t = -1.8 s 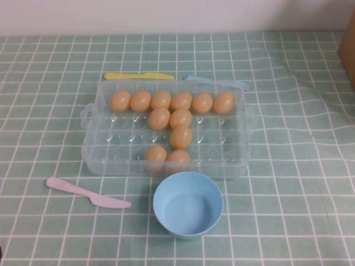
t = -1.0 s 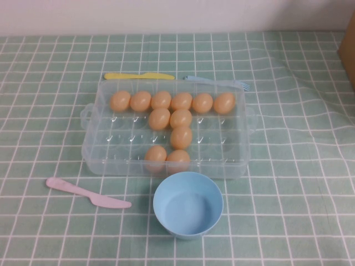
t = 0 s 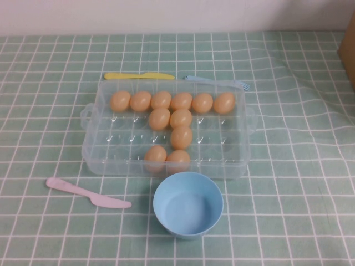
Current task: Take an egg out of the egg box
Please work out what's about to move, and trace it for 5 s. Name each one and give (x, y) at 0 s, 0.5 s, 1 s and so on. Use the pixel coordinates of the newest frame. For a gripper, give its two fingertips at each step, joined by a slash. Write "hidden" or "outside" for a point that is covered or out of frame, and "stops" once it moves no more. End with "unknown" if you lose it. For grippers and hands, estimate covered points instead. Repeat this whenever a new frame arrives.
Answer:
robot's left gripper: outside (14, 187)/(14, 187) (109, 149)/(109, 149) (147, 136)/(147, 136) (145, 135)/(158, 143) (141, 134)/(159, 147) (145, 139)/(163, 151) (145, 144)/(163, 155) (147, 148)/(164, 159) (146, 148)/(165, 157) (145, 149)/(165, 157)

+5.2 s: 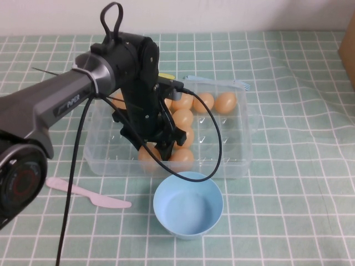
brown egg: (149, 156) (149, 157) (146, 151) (150, 168) (170, 186) (178, 194) stops
robot's left gripper: (145, 150)/(165, 158) (146, 154)/(162, 161) (142, 122)/(159, 129) (162, 166)/(179, 180) (180, 191)/(194, 204) (178, 188)/(191, 202) (176, 187)/(193, 204) (192, 168)/(199, 176) (148, 156)/(148, 157) (136, 163)/(136, 164) (69, 147)/(69, 147)

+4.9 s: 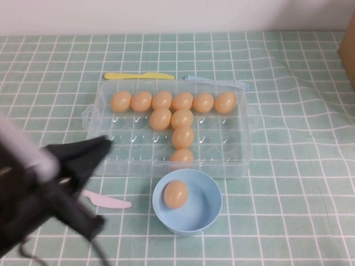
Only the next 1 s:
robot's left gripper: (106, 144)/(106, 144) outside outside

